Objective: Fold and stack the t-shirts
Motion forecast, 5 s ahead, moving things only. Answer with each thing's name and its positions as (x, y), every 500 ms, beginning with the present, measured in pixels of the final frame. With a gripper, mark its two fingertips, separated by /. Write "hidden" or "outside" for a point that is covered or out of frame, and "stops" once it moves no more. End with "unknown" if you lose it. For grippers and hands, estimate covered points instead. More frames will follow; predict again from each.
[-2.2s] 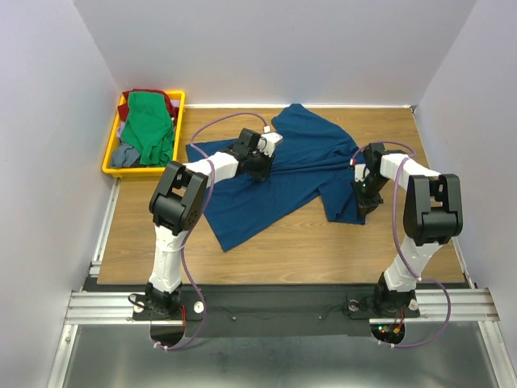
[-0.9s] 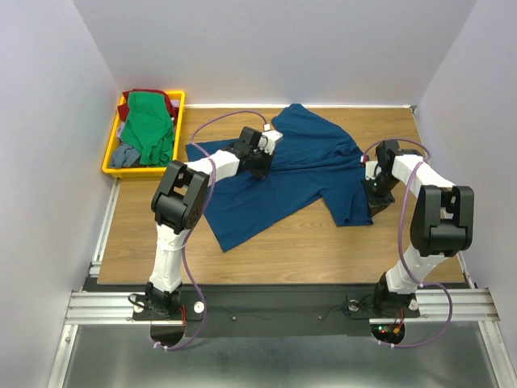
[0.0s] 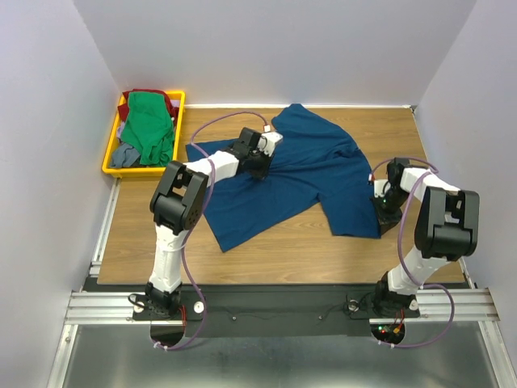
dark blue t-shirt: (285, 177) (288, 185) (288, 185) (291, 185) (296, 186) (296, 187) (294, 190) (289, 195) (289, 197) (290, 200) (291, 203)
robot's left gripper: (264, 174)/(266, 175) (249, 191)/(252, 195) (232, 198)/(236, 201) (215, 199)/(219, 202) (202, 190)/(207, 193) (209, 213)/(212, 217) (203, 217)/(206, 221) (194, 222)/(196, 228) (214, 180)/(217, 184) (213, 196)/(216, 200) (212, 136)/(218, 141)
robot's right gripper: (381, 235)/(381, 235) (377, 241)/(394, 231) (359, 176)/(364, 175) (371, 194)/(376, 193) (368, 196)/(381, 193) (370, 213)/(376, 210) (368, 237)/(373, 234) (366, 224)/(371, 220) (350, 176)/(355, 175) (355, 198)/(362, 195) (345, 128)/(358, 127)

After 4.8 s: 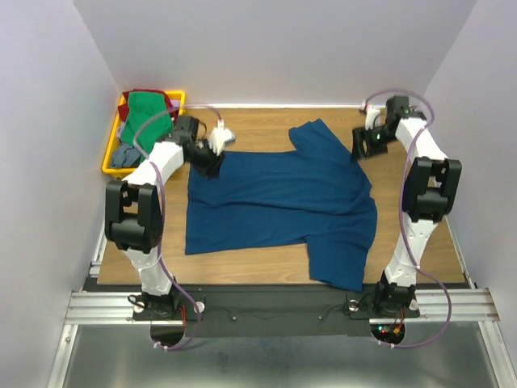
robot's left gripper: (214, 171)/(218, 176) (209, 140)/(215, 144) (205, 149)/(211, 152) (200, 148)/(205, 151) (197, 148)/(203, 152) (198, 146)/(203, 149) (196, 147)/(202, 151) (193, 142)/(200, 146) (196, 148)/(200, 151) (199, 141)/(199, 141) (199, 137)/(199, 137)
robot's right gripper: (351, 160)/(363, 157) (337, 128)/(350, 130) (320, 122)/(334, 122) (320, 124)/(329, 122) (322, 125)/(322, 125) (332, 124)/(332, 124) (331, 120)/(331, 120) (331, 112)/(331, 112) (331, 110)/(331, 110) (336, 96)/(336, 96) (339, 88)/(339, 88)

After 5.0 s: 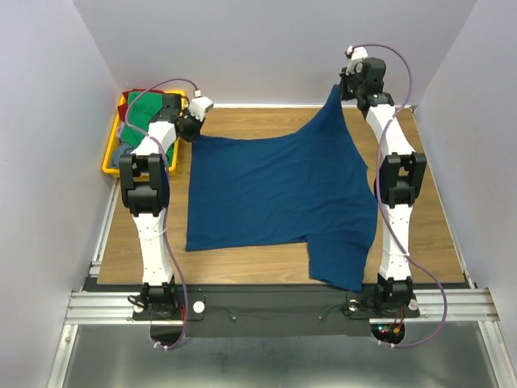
dark blue t-shirt: (290, 193) (290, 192) (290, 194) (291, 196) (292, 197) (292, 206) (292, 211) stops
robot's left gripper: (199, 136)/(199, 136) (192, 137)/(192, 137) (190, 146)/(190, 146) (190, 146)/(190, 146) (189, 148)/(189, 148) (190, 156)/(190, 156) (191, 177)/(191, 177) (192, 181)/(192, 181) (191, 180)/(191, 180) (195, 188)/(195, 188) (194, 187)/(194, 187)
robot's right gripper: (339, 87)/(339, 87) (341, 92)/(341, 92) (343, 98)/(343, 98) (346, 106)/(346, 106) (350, 108)/(350, 108) (351, 131)/(351, 131) (350, 156)/(350, 156) (350, 181)/(350, 181) (352, 180)/(352, 180) (352, 192)/(352, 192) (352, 190)/(352, 190)

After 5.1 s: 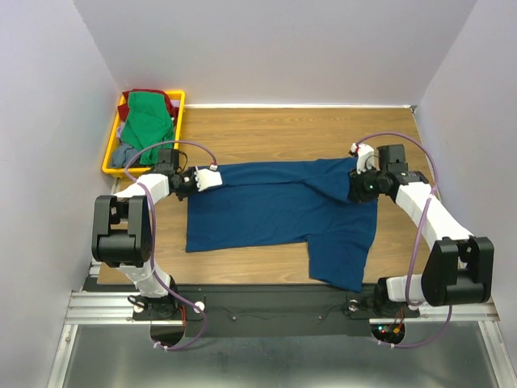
robot's left gripper: (194, 187)/(195, 190) (234, 160)/(235, 169) (230, 158)/(233, 166) (223, 162)/(227, 170) (221, 163)/(225, 170) (214, 167)/(218, 174) (204, 169)/(208, 174) (206, 175)/(209, 180) (203, 176)/(207, 181) (199, 177)/(203, 182) (196, 184)/(200, 190)
robot's right gripper: (348, 197)/(353, 195) (347, 177)/(354, 175) (335, 173)/(341, 172) (329, 178)/(334, 178) (327, 180)/(327, 180) (314, 208)/(314, 208) (320, 206)/(325, 199) (321, 183)/(324, 181) (299, 191)/(303, 187) (302, 187)/(302, 187) (304, 181)/(304, 181)

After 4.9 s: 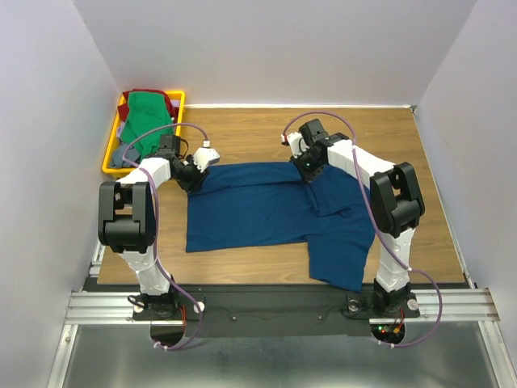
robot's left gripper: (196, 183)/(200, 189) (196, 190)/(200, 197) (195, 191)/(195, 191) (194, 192)/(197, 199) (205, 168)/(209, 175) (258, 185)/(260, 194) (315, 202)/(313, 211) (316, 211)/(313, 220) (314, 213)/(314, 213) (305, 216)/(304, 217) (265, 174)/(266, 181)
robot's right gripper: (304, 182)/(304, 182) (305, 181)/(305, 181) (306, 183)/(306, 183) (304, 196)/(311, 188) (351, 169)/(355, 168) (350, 176)/(355, 176) (352, 174)/(352, 174) (353, 174)/(353, 174) (353, 174)/(353, 174) (354, 175)/(354, 175) (354, 159)/(360, 158)

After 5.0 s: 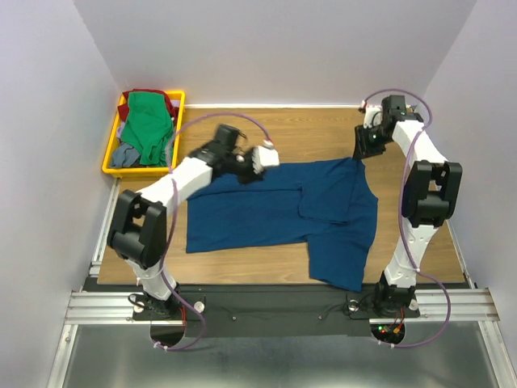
dark blue t-shirt: (292, 213) (292, 213) (292, 213) (294, 206) (295, 197) stops
robot's left gripper: (265, 174)/(265, 180) (218, 163)/(222, 167) (213, 169)/(217, 172) (208, 169)/(209, 169) (214, 153)/(215, 154) (214, 146)/(218, 149) (208, 179)/(211, 184) (202, 199)/(205, 203) (199, 203)/(202, 207) (199, 203)/(202, 209) (197, 212)/(200, 218)
robot's right gripper: (354, 159)/(360, 158) (351, 162)/(356, 162) (355, 160)/(358, 160) (366, 160)/(366, 160) (369, 151)/(369, 151) (362, 144)/(382, 142) (368, 190)/(375, 184) (365, 215)/(371, 209) (369, 223)/(376, 216) (370, 223)/(376, 215) (372, 225)/(374, 221)

